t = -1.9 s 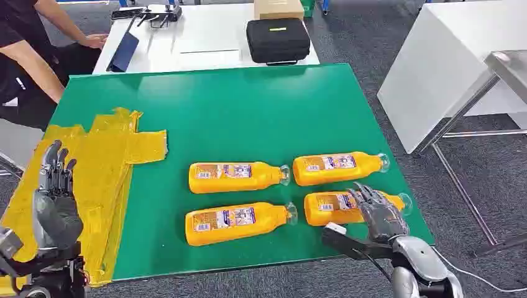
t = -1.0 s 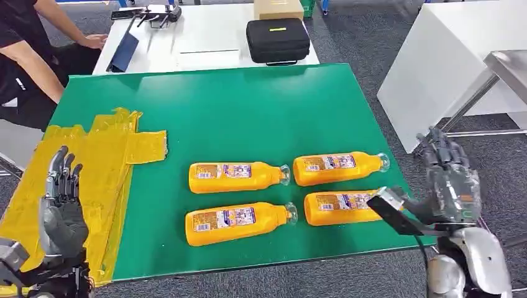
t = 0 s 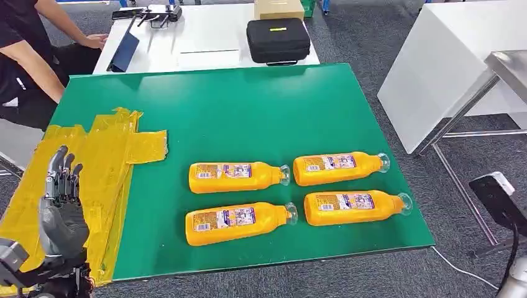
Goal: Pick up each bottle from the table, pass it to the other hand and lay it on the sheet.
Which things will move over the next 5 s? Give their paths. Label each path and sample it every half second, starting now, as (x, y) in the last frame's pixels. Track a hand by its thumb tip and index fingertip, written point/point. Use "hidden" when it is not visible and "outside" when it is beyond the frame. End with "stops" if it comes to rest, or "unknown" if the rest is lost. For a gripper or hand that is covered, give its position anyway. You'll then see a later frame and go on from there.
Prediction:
left robot hand: (44, 200)/(63, 147) (43, 196)/(62, 143) (40, 194)/(60, 141) (36, 194)/(54, 140) (33, 194)/(51, 140) (35, 195)/(52, 141) (36, 196)/(54, 143) (37, 196)/(55, 143) (40, 194)/(59, 142) (46, 191)/(64, 139) (46, 190)/(64, 140)
right robot hand: (506, 188)/(526, 147) (411, 204)/(427, 156) (351, 217)/(363, 165) (343, 225)/(351, 174) (338, 231)/(343, 182) (347, 229)/(355, 183) (357, 227)/(366, 185) (362, 226)/(371, 188) (364, 225)/(368, 191) (366, 219)/(366, 186) (363, 216)/(363, 182)

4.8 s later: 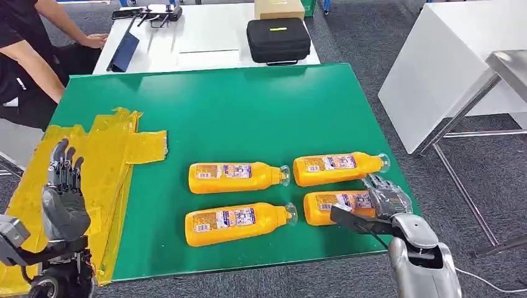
orange detergent bottle: (355, 207) (353, 207) (351, 207) (349, 209) (363, 201) (364, 167) (312, 129) (232, 102) (117, 130) (92, 169) (96, 197)
left robot hand: (46, 190)/(64, 140) (46, 190)/(64, 140) (46, 190)/(64, 140) (49, 187)/(67, 136) (53, 188)/(65, 134) (68, 196)/(67, 137) (101, 188)/(94, 128) (121, 171)/(111, 116) (93, 147)/(87, 107) (75, 156)/(69, 114) (86, 151)/(71, 110)
right robot hand: (364, 214)/(364, 180) (362, 218)/(361, 185) (360, 222)/(358, 190) (359, 227)/(358, 196) (372, 221)/(373, 188) (372, 193)/(376, 155) (317, 160)/(329, 124) (241, 138)/(258, 101) (148, 162)/(154, 123) (133, 189)/(129, 154) (134, 207)/(128, 173)

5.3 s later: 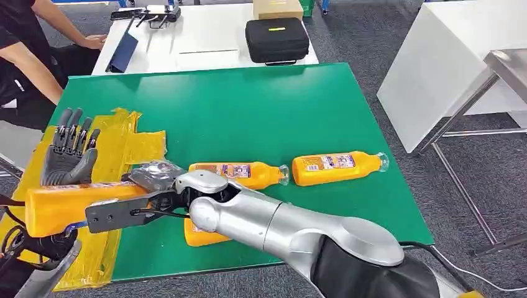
orange detergent bottle: (93, 203) (97, 105) (152, 86) (130, 114) (113, 131) (95, 149) (77, 167) (76, 184) (99, 199) (117, 199) (106, 202)
left robot hand: (93, 151)/(80, 109) (68, 200)/(49, 153) (62, 176)/(40, 125) (77, 156)/(56, 105) (79, 167)/(57, 114) (80, 177)/(59, 123) (81, 188)/(60, 133) (86, 202)/(68, 145) (114, 211)/(115, 167) (123, 213)/(125, 179) (111, 214)/(112, 182)
right robot hand: (132, 210)/(126, 176) (138, 150)/(142, 98) (172, 128)/(183, 84) (156, 151)/(162, 111) (144, 166)/(147, 127) (132, 181)/(132, 144) (119, 195)/(117, 160) (123, 209)/(118, 172) (144, 222)/(137, 185) (158, 223)/(150, 187) (164, 206)/(159, 168)

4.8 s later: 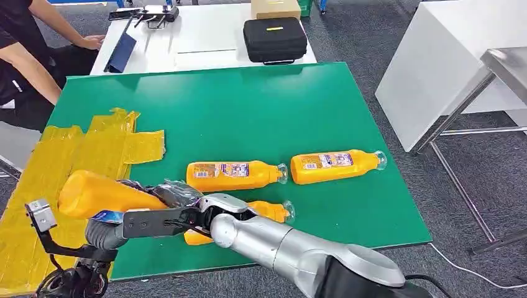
orange detergent bottle: (119, 200) (85, 204) (56, 203) (57, 190) (105, 194) (110, 210) (119, 208) (128, 211) (136, 214) (142, 216) (142, 216)
left robot hand: (125, 214)/(128, 181) (90, 214)/(89, 182) (60, 210)/(56, 180) (62, 198)/(58, 166) (107, 216)/(111, 174) (128, 224)/(124, 193) (142, 221)/(137, 189) (140, 206)/(122, 172) (138, 192)/(108, 155) (109, 172)/(73, 139) (20, 175)/(15, 130)
right robot hand: (161, 224)/(152, 189) (169, 180)/(168, 137) (182, 138)/(185, 93) (211, 114)/(205, 79) (246, 126)/(239, 86) (266, 143)/(252, 96) (277, 170)/(261, 120) (274, 179)/(261, 130) (271, 187)/(261, 140) (262, 204)/(255, 156) (252, 215)/(254, 171)
human hand on the left: outside outside outside outside outside outside outside outside outside (36, 134)/(32, 142) (72, 189)/(75, 198)

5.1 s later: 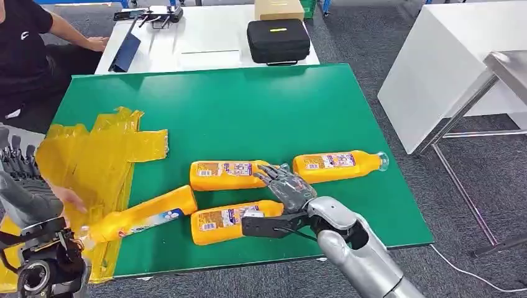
orange detergent bottle: (142, 216) (124, 211) (122, 161) (121, 111) (120, 62) (117, 60) (115, 58) stops
orange detergent bottle: (243, 221) (243, 221) (242, 218) (242, 216) (241, 214) (240, 178) (239, 141) (215, 122) (177, 115) (110, 132) (103, 142)
black smartphone: (126, 14) (126, 14) (126, 14) (126, 14) (126, 14) (125, 14) (123, 15) (109, 15) (87, 14) (89, 20) (87, 19)
left robot hand: (2, 177)/(3, 128) (2, 175)/(7, 125) (2, 172)/(6, 121) (1, 169)/(5, 116) (0, 166)/(4, 112) (26, 166)/(43, 118) (53, 166)/(82, 125) (94, 166)/(114, 124) (144, 166)/(141, 117) (125, 151)/(125, 105) (122, 161)/(126, 111)
right robot hand: (250, 216)/(254, 174) (250, 216)/(247, 175) (253, 218)/(250, 181) (255, 220)/(252, 187) (258, 222)/(254, 193) (257, 199)/(259, 162) (257, 175)/(263, 130) (237, 163)/(244, 117) (203, 160)/(211, 115) (147, 178)/(159, 130) (144, 187)/(153, 138)
human hand on the left: (82, 203)/(86, 212) (77, 209)/(70, 224) (89, 146)/(82, 159) (102, 82)/(94, 94) (114, 19)/(106, 29) (94, 56)/(88, 66) (73, 92)/(70, 103) (69, 72)/(72, 84) (78, 12)/(88, 27) (80, 18)/(92, 30) (82, 18)/(93, 30)
human hand on the right: (104, 49)/(110, 41) (103, 49)/(109, 41) (103, 50)/(109, 42) (103, 50)/(109, 43) (103, 50)/(110, 44) (106, 37)/(113, 29) (108, 23)/(116, 14) (97, 16)/(107, 11) (76, 12)/(89, 16) (80, 17)/(91, 22) (80, 15)/(91, 20)

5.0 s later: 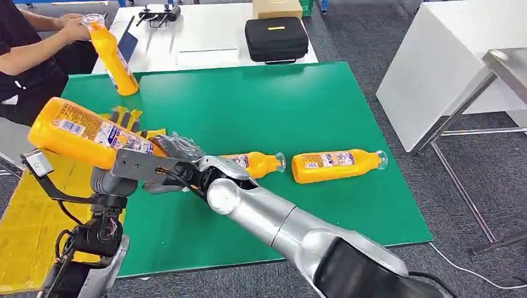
orange detergent bottle: (103, 142) (104, 153) (89, 153) (76, 162) (111, 198) (119, 202) (124, 205) stops
black smartphone: (87, 19) (57, 4) hidden hidden hidden (58, 5) (58, 4) (53, 2) stops
left robot hand: (122, 161)/(126, 111) (126, 160)/(121, 130) (124, 154)/(106, 131) (92, 181)/(75, 141) (124, 211)/(124, 178) (130, 216)/(128, 181) (137, 224)/(123, 182) (134, 210)/(111, 171) (72, 180)/(38, 139) (44, 179)/(10, 133) (38, 179)/(2, 129)
right robot hand: (144, 187)/(153, 138) (146, 196)/(149, 147) (164, 201)/(167, 151) (210, 152)/(210, 109) (236, 132)/(225, 95) (238, 143)/(224, 105) (247, 164)/(241, 123) (257, 174)/(255, 136) (257, 179)/(265, 145) (239, 177)/(244, 144) (236, 183)/(234, 156)
human hand on the left: (82, 18)/(93, 30) (56, 4)/(66, 10) (48, 0)/(57, 4) (46, 0)/(55, 4) (41, 0)/(51, 2) (49, 4)/(62, 9) (51, 4)/(64, 9) (47, 1)/(60, 7) stops
human hand on the right: (80, 15)/(91, 20) (46, 2)/(58, 7) outside outside outside (43, 2)/(55, 10) (43, 2)/(55, 9) outside outside outside outside

